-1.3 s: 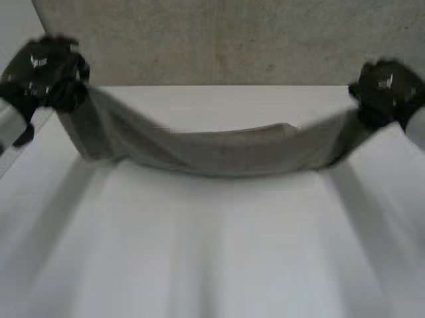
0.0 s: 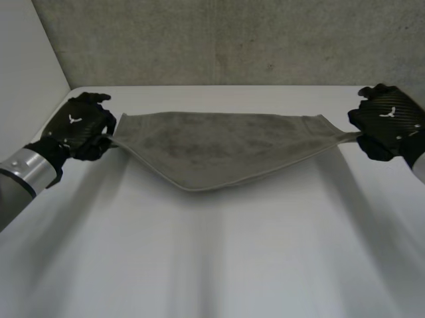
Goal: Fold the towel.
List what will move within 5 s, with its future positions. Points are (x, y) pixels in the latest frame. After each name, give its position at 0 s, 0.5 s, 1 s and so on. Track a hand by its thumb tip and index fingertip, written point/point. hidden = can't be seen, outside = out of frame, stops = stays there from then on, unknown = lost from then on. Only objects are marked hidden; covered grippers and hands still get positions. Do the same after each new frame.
gray towel: (224, 145) (232, 154) (239, 163) (244, 168) (241, 163) (239, 162) (240, 165) (239, 165) (237, 165) (241, 165) (270, 162)
left robot hand: (108, 141)/(111, 133) (113, 145)/(116, 136) (118, 148)/(122, 140) (123, 150)/(127, 141) (128, 148)/(134, 134) (132, 151)/(138, 120) (134, 161)/(140, 105) (135, 169)/(142, 108) (138, 175)/(141, 115) (139, 180)/(138, 121) (135, 178)/(133, 117)
right robot hand: (359, 138)/(355, 127) (357, 136)/(350, 123) (354, 134)/(346, 120) (350, 131)/(341, 116) (340, 126)/(331, 109) (337, 123)/(327, 93) (348, 133)/(337, 81) (359, 151)/(348, 103) (359, 160)/(349, 130) (360, 157)/(351, 142) (367, 106)/(355, 89)

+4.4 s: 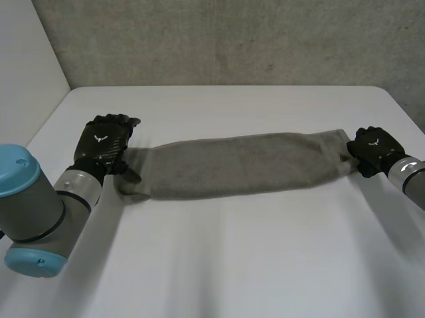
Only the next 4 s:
gray towel: (236, 166) (264, 162) (236, 166) (218, 171) (216, 172) (216, 172) (216, 172) (227, 171) (232, 175)
left robot hand: (139, 180)/(139, 121) (136, 178)/(134, 118) (131, 176)/(129, 115) (129, 175)/(126, 114) (133, 175)/(132, 113) (168, 177)/(167, 115) (174, 185)/(173, 124) (172, 189)/(171, 129) (173, 192)/(172, 130)
right robot hand: (359, 167)/(350, 152) (365, 116)/(354, 100) (214, 147)/(201, 132) (163, 175)/(145, 156) (242, 188)/(227, 147) (270, 194)/(264, 159) (258, 196)/(255, 176) (276, 179)/(275, 165) (291, 196)/(286, 156)

